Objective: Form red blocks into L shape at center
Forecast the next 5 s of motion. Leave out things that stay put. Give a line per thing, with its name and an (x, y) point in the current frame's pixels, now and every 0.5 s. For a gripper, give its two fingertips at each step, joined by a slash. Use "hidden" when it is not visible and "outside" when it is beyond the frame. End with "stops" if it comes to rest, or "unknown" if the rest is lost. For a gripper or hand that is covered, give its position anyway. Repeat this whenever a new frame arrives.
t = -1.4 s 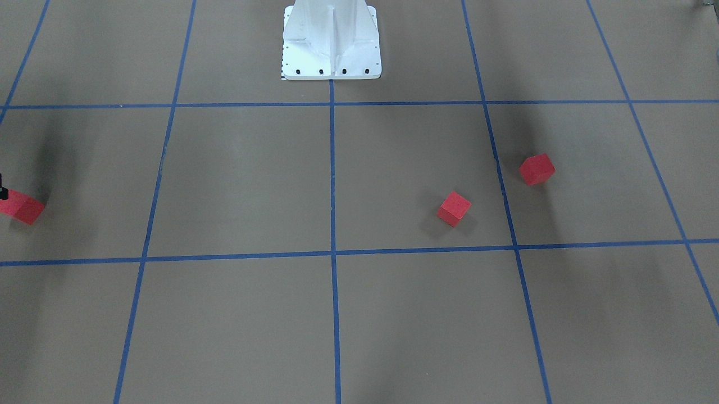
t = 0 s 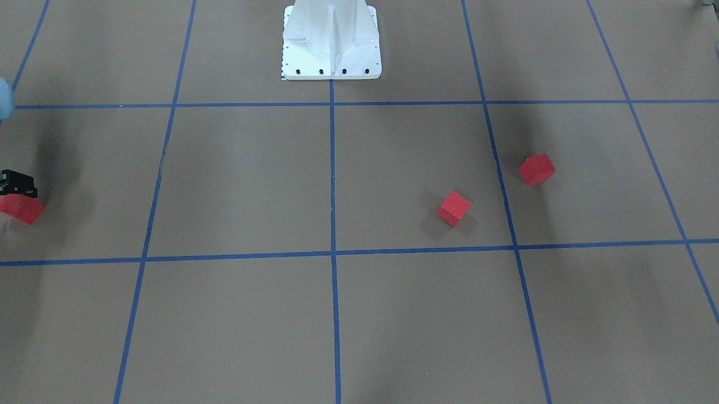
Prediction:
red block: (21, 206) (21, 206) (21, 212) (20, 218) (56, 214) (162, 199) (278, 183) (317, 186) (331, 185) stops
robot's right gripper: (34, 193)/outside (33, 201)/outside (26, 202)/(1, 205) (26, 214)/(0, 217) (56, 214)/(31, 216) (171, 206)/(147, 206) (288, 183)/(265, 181) (335, 184)/(312, 182) (343, 185)/(321, 182) (342, 185)/(321, 182) (350, 182)/(315, 178)

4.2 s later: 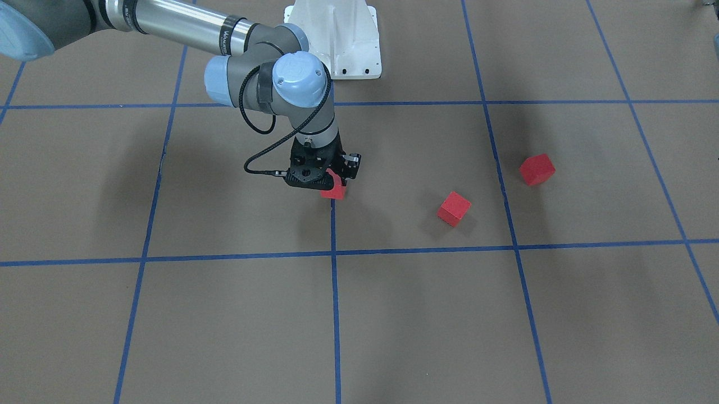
red block: (454, 209) (454, 209) (454, 209) (454, 209) (454, 209) (454, 209) (454, 209) (454, 209) (447, 209) (392, 214) (362, 209)
robot's left gripper: outside outside outside/(713, 165) (655, 174)/(623, 181) (519, 165)/(493, 182) (477, 175)/(454, 196) (470, 191)/(447, 214) (465, 197)/(442, 219) (456, 205)/(439, 222) (402, 209)/(384, 220) (363, 204)/(339, 207)
robot's right gripper: (342, 185)/(321, 182) (343, 184)/(320, 182) (350, 180)/(311, 177) (282, 193)/(241, 191) (184, 211)/(141, 210) (158, 213)/(115, 212) (157, 213)/(114, 212) (157, 213)/(114, 212) (157, 213)/(114, 212) (153, 214)/(110, 213) (149, 216)/(105, 214)

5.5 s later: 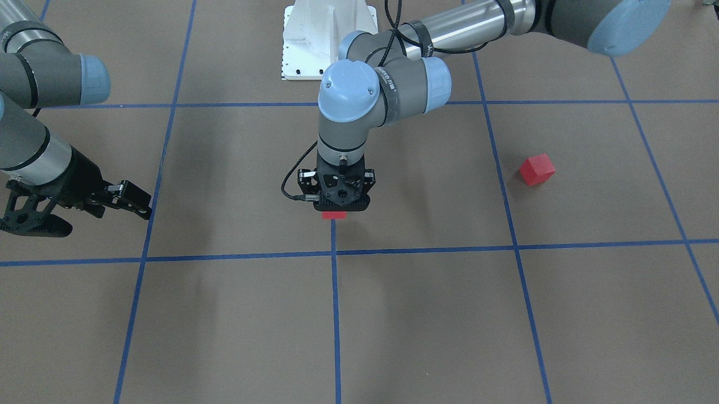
robot's left gripper: (346, 204)/(321, 204) (337, 207)/(313, 207) (338, 205)/(315, 205) (340, 206)/(317, 206) (344, 208)/(321, 208) (345, 208)/(322, 208) (345, 208)/(322, 208) (348, 208)/(323, 208) (365, 205)/(323, 206) (463, 171)/(420, 169) (557, 157)/(516, 156)

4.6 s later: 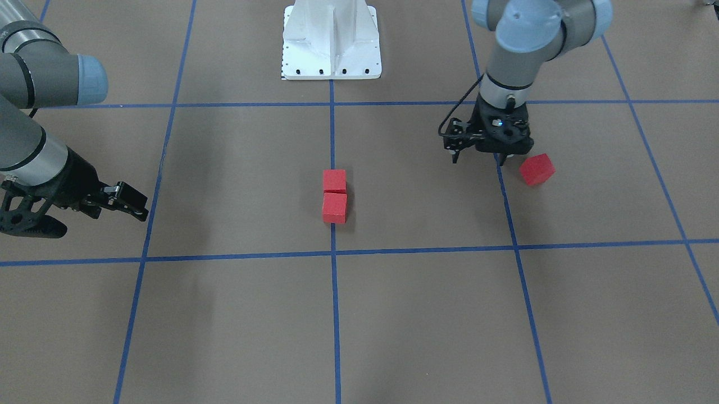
red block: (537, 169) (537, 169) (537, 169) (537, 170) (534, 171) (512, 176) (489, 181) (456, 190) (418, 204) (389, 220) (376, 220)
robot's left gripper: (498, 165)/(456, 162) (568, 154)/(528, 154) (566, 161)/(531, 167) (560, 170)/(527, 177) (549, 179)/(529, 185) (536, 172)/(518, 176) (511, 187)/(492, 194) (471, 196)/(452, 207) (424, 216)/(412, 236) (396, 218)/(395, 241) (384, 208)/(387, 230)

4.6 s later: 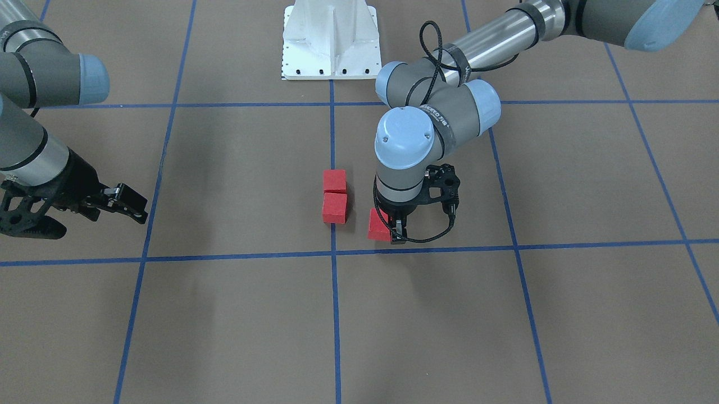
red block: (381, 224) (375, 218) (369, 212) (362, 206) stops
robot's left gripper: (393, 217)/(395, 239) (381, 205)/(384, 226) (375, 200)/(378, 221) (372, 197)/(375, 218) stops

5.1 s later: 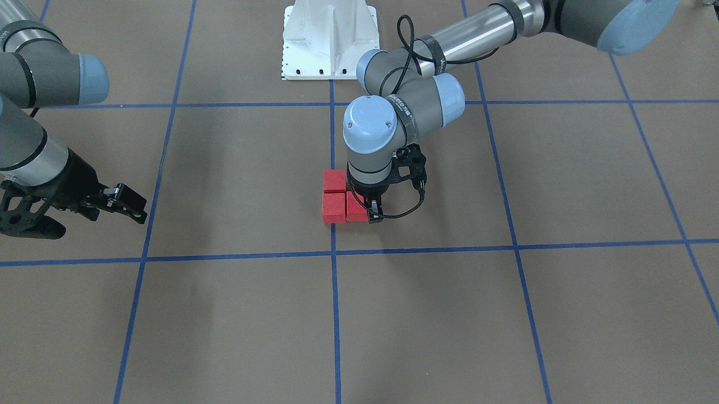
robot's left gripper: (368, 198)/(372, 219) (368, 198)/(372, 220) (365, 189)/(371, 225) (369, 190)/(375, 226) (373, 187)/(378, 223) (371, 176)/(376, 212) (373, 169)/(377, 204) (372, 165)/(376, 200) (370, 164)/(374, 199) stops

